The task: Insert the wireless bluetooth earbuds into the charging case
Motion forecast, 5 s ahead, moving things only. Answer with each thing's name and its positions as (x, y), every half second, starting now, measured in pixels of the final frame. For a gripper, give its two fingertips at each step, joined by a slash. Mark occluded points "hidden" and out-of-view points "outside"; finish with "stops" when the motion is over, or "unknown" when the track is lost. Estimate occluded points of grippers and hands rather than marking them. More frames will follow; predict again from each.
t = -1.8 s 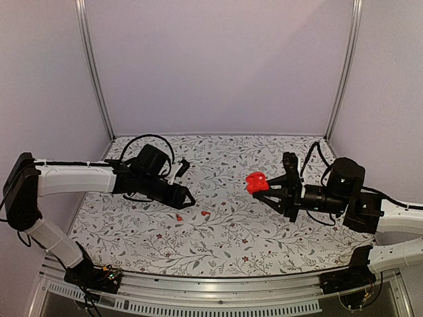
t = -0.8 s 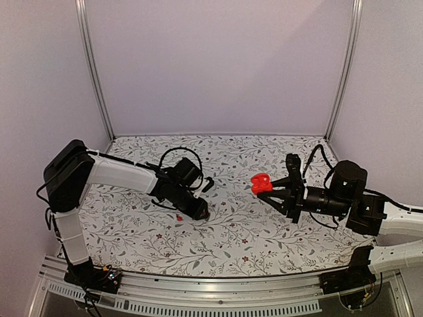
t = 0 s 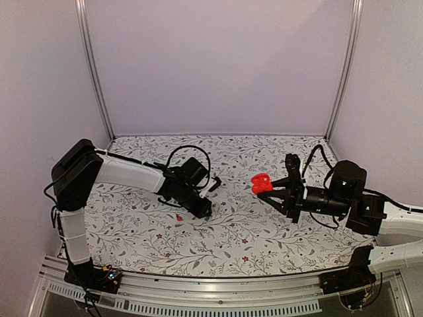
robot's left gripper: (205, 210)/(210, 214) (203, 212)/(208, 215) (204, 212)/(207, 214) (204, 206)/(205, 208) (202, 206)/(211, 210) (205, 211)/(215, 213) (209, 211)/(218, 212) (212, 208)/(218, 210) (213, 208)/(218, 211) (213, 209)/(218, 212) (210, 210)/(212, 212)

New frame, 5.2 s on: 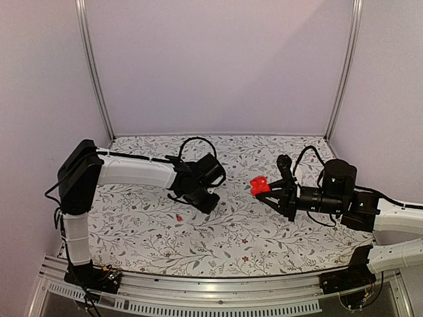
red charging case: (260, 186) (250, 176) (239, 165) (235, 161) (231, 158) (231, 157) (232, 157) (232, 157) (231, 156) (232, 154) (232, 152)
red earbud: hidden hidden (204, 144) (215, 148) (227, 151) stops
robot's left gripper: (207, 205)/(210, 207) (200, 158)/(202, 159) (201, 134)/(205, 138) (226, 150)/(229, 155) (227, 146)/(230, 151) (226, 145)/(230, 149) (226, 146)/(230, 151) (227, 147)/(230, 151) (226, 146)/(229, 150) (229, 149)/(231, 152) (226, 148)/(232, 156)
robot's right gripper: (257, 195)/(259, 190) (251, 185)/(253, 180) (236, 173)/(238, 168) (225, 169)/(227, 163) (223, 166)/(226, 159) (226, 170)/(229, 163) (225, 167)/(228, 160) (224, 165)/(227, 159) (224, 165)/(227, 159) (224, 164)/(227, 158) (225, 161)/(229, 155)

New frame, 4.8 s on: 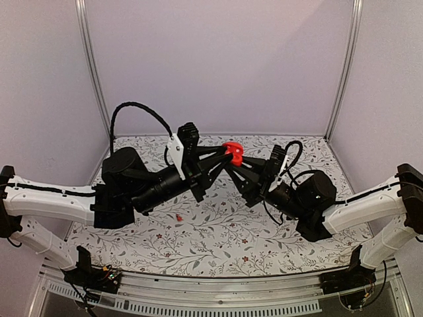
red charging case: (232, 153) (233, 151) (236, 149) (237, 153) (234, 174) (230, 195) (227, 207) (225, 215) (224, 217) stops
red earbud: (229, 152) (230, 153) (232, 151) (233, 155) (231, 176) (228, 199) (227, 210) (225, 217) hidden hidden hidden
robot's left gripper: (227, 149)/(232, 155) (219, 144)/(231, 161) (214, 143)/(225, 154) (222, 152)/(230, 164) (208, 160)/(211, 181) (209, 182)/(207, 205) (218, 193)/(214, 218) (222, 198)/(217, 222) (224, 202)/(219, 224) (225, 204)/(220, 225) (229, 202)/(225, 219)
robot's right gripper: (225, 162)/(228, 156) (227, 159)/(230, 154) (229, 157)/(234, 152) (231, 161)/(236, 156) (226, 186)/(228, 179) (229, 207)/(229, 201) (227, 223)/(225, 216) (227, 227)/(225, 221) (226, 228)/(223, 222) (224, 229)/(222, 224) (223, 230)/(221, 224)

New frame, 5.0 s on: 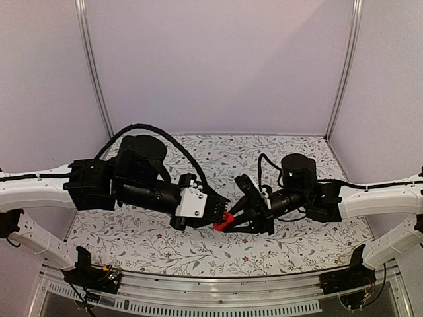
red charging case: (221, 219) (221, 220) (227, 209) (227, 208) (225, 213) (224, 215) (223, 213) (227, 204) (229, 201) (228, 205) (228, 210)
robot's left gripper: (229, 202)/(225, 219) (230, 198)/(228, 215) (230, 198)/(227, 215) (225, 194)/(223, 211) (228, 198)/(224, 215) (228, 203)/(225, 217) (228, 202)/(226, 212) (227, 203)/(226, 211) (228, 194)/(225, 212) (226, 192)/(221, 212) (227, 198)/(221, 218)
robot's right gripper: (223, 230)/(221, 224) (223, 231)/(220, 225) (227, 220)/(225, 214) (227, 219)/(225, 213) (226, 224)/(223, 219) (226, 226)/(223, 221) (225, 222)/(223, 217) (227, 214)/(225, 209) (229, 211)/(227, 206) (231, 218)/(228, 213) (230, 221)/(227, 215)

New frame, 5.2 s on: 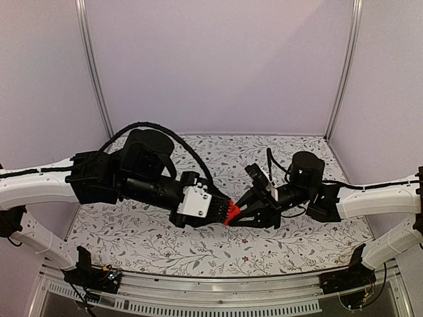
red charging case: (228, 212) (225, 213) (224, 213) (224, 213) (227, 205) (230, 200) (233, 193) (235, 189) (251, 177) (259, 174) (262, 176)
red earbud: hidden hidden hidden hidden hidden hidden (232, 196) (235, 193) (249, 180) (257, 177) (259, 179)
robot's left gripper: (229, 200)/(223, 220) (232, 199)/(227, 219) (234, 196)/(230, 215) (234, 195)/(230, 215) (236, 186)/(236, 206) (239, 178)/(239, 203) (243, 181)/(244, 206) (241, 179)/(243, 206) (177, 131)/(188, 140) (168, 185)/(179, 193) (173, 208)/(175, 222)
robot's right gripper: (229, 222)/(226, 217) (227, 223)/(224, 218) (225, 225)/(222, 219) (225, 224)/(222, 218) (228, 216)/(225, 210) (230, 211)/(228, 205) (233, 205)/(231, 199) (235, 201)/(233, 194) (254, 183)/(253, 178) (257, 185)/(257, 180) (260, 186)/(260, 181)

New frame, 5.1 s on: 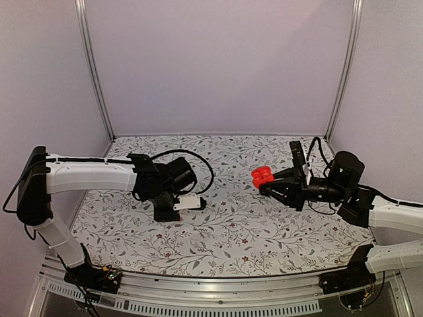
robot's left gripper: (173, 206)/(173, 220) (178, 212)/(175, 222) (178, 214)/(175, 224) (178, 213)/(176, 221) (180, 213)/(178, 218) (181, 213)/(180, 217) (192, 211)/(191, 214) (198, 222)/(198, 226) (195, 231)/(196, 234) (191, 233)/(194, 239) (194, 231)/(197, 238)

